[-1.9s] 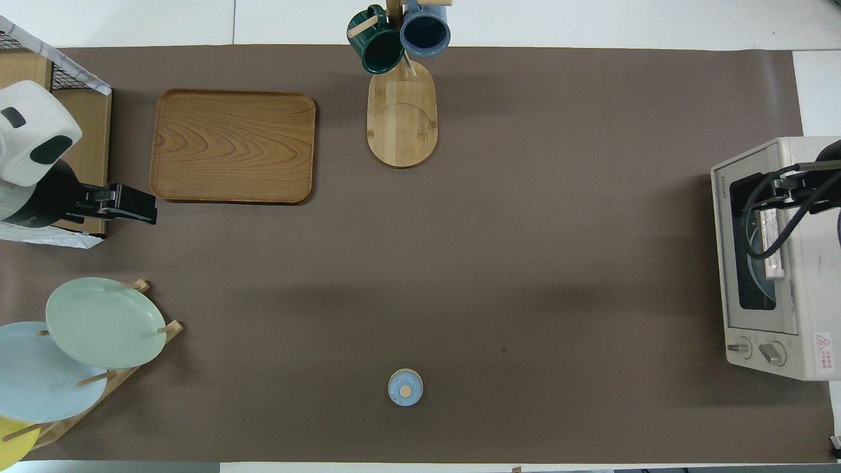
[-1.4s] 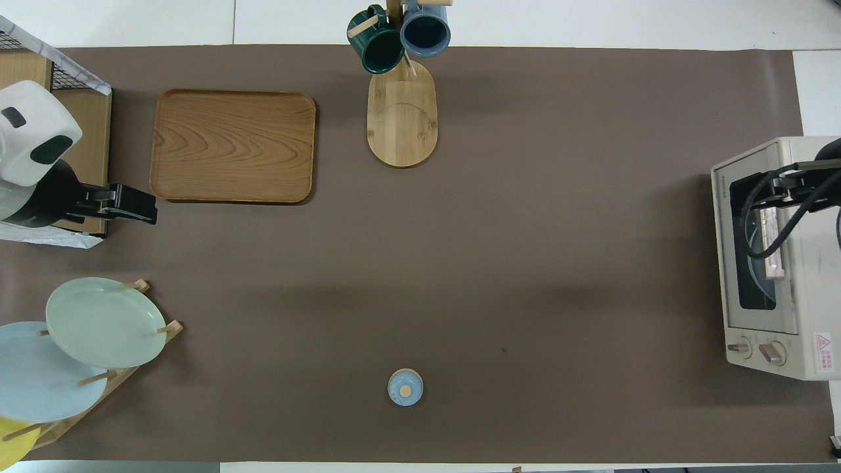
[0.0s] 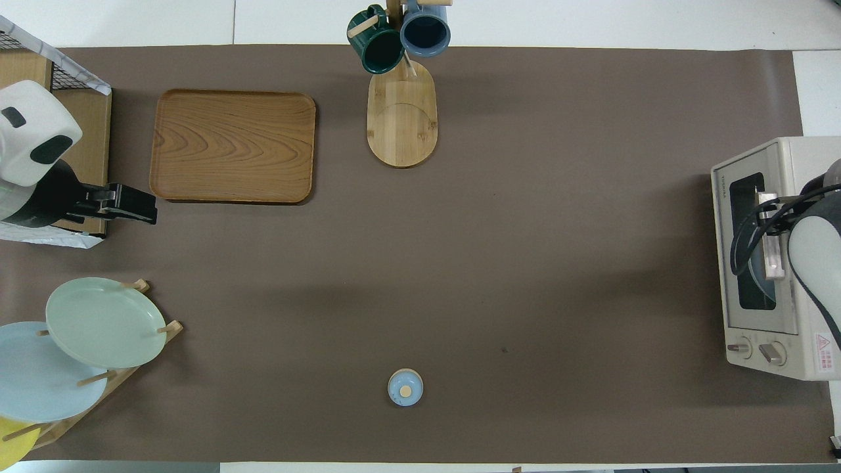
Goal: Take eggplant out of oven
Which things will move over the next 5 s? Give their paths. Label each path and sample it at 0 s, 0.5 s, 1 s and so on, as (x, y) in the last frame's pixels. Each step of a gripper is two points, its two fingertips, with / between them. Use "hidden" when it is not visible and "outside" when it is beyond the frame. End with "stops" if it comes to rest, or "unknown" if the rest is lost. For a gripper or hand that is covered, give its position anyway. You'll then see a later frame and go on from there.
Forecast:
toaster oven door: (756, 239) (747, 239) (726, 241) (698, 244) (686, 246) stops
light blue plate: (784, 259) hidden hidden hidden hidden (784, 259) (784, 259) hidden hidden hidden (745, 244)
robot's right gripper: (779, 232)/(778, 232) (769, 231)/(769, 232) (710, 232)/(709, 232) (657, 233)/(656, 233) (636, 237)/(636, 237) (629, 238)/(629, 239) (615, 238)/(615, 238) (652, 218)/(632, 221) (718, 238)/(692, 241) (710, 245)/(687, 248) (701, 254)/(697, 255)

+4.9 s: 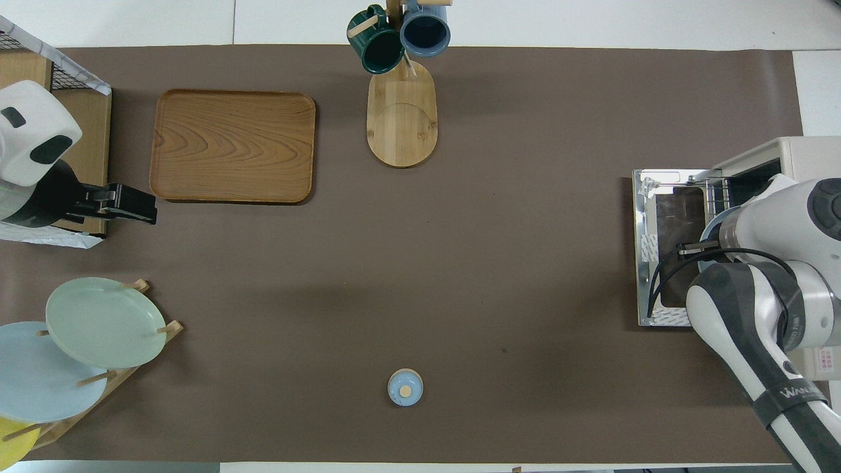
light blue plate: (746, 250) hidden hidden (527, 232) (457, 246) (423, 256) stops
dark purple eggplant: hidden hidden hidden (532, 230) (464, 243) (431, 254) hidden (426, 254) stops
robot's left gripper: (148, 214)/(79, 214) (148, 214)/(79, 214) (148, 214)/(79, 214) (144, 213)/(76, 214) (137, 211)/(67, 212) (131, 207)/(62, 209) (134, 201)/(65, 205) (198, 194)/(132, 201) (345, 199)/(291, 210) (420, 217)/(373, 224) (441, 227)/(396, 233)
robot's right gripper: (705, 254)/(693, 255) (683, 249)/(682, 249) (591, 236)/(590, 236) (461, 243)/(460, 243) (397, 251)/(395, 251) (373, 247)/(365, 246) (425, 222)/(405, 223) (536, 220)/(536, 220) (618, 236)/(617, 236) (630, 239)/(629, 239) (643, 235)/(643, 236)

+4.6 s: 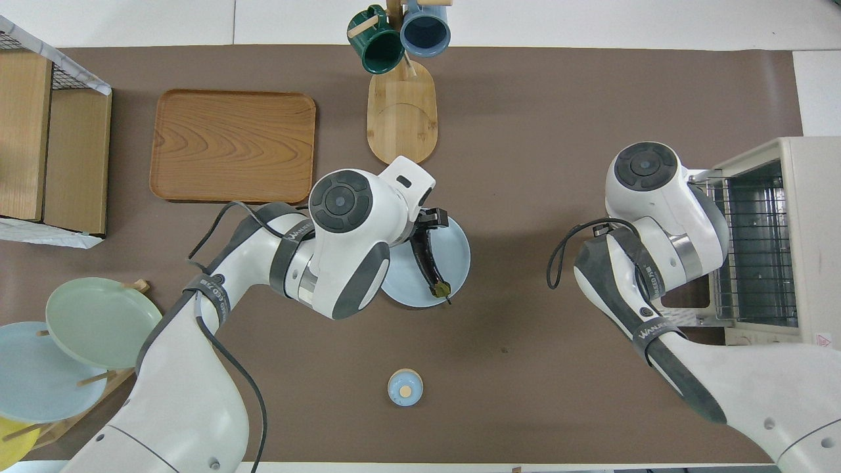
toaster oven door: (681, 247) (694, 245) (751, 239) stops
dark purple eggplant: (426, 254) (426, 254) (430, 257) (366, 223) (302, 188) (239, 154) stops
robot's left gripper: (431, 220)/(386, 227) (438, 226)/(397, 233) (432, 233)/(411, 236) (358, 174)/(336, 179) (250, 146)/(230, 148) (244, 131)/(224, 131) (251, 132)/(217, 130) (231, 127)/(184, 126) (152, 153)/(90, 154) (119, 233)/(50, 235) (121, 227)/(51, 229)
robot's right gripper: (631, 239)/(630, 239) (660, 233)/(659, 233) (765, 226)/(764, 226) (770, 230)/(768, 231) (783, 220)/(765, 223) (791, 222)/(747, 227) (803, 213)/(732, 218) (799, 211)/(729, 216) (808, 212)/(737, 216) (815, 210)/(744, 213) (816, 208)/(745, 211)

